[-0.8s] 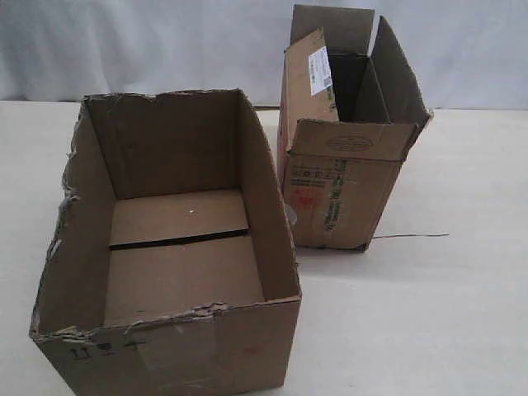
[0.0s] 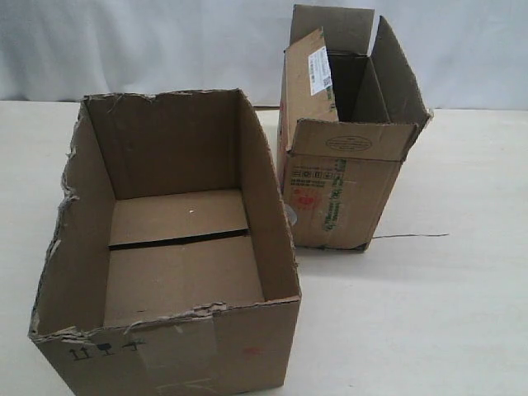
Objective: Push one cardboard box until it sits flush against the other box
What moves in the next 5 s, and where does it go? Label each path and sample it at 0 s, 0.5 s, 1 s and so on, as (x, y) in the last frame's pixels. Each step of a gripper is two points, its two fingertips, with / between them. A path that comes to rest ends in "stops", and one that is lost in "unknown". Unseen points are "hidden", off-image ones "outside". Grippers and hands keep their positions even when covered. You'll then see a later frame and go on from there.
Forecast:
wide torn-edged cardboard box: (167, 243) (167, 243) (169, 236) (172, 216) (176, 197) (189, 169) (190, 145) (186, 134) (186, 134) (200, 134) (208, 135)
robot's left gripper: outside outside outside outside (120, 288)/(120, 288) (191, 250)/(191, 250) (176, 186)/(176, 186) outside (93, 126)/(93, 126) (133, 139)/(133, 139) (147, 147)/(147, 147)

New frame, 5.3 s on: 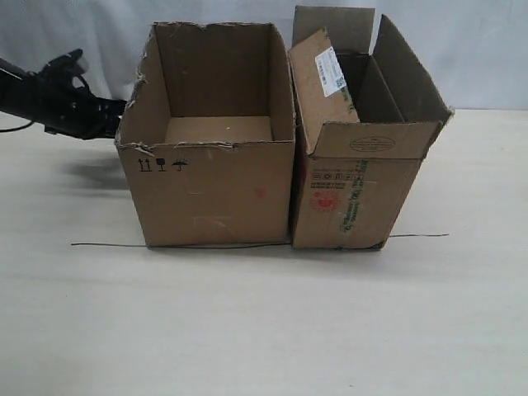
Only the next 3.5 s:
robot's left gripper: (131, 132)/(131, 132) outside outside outside outside outside outside outside

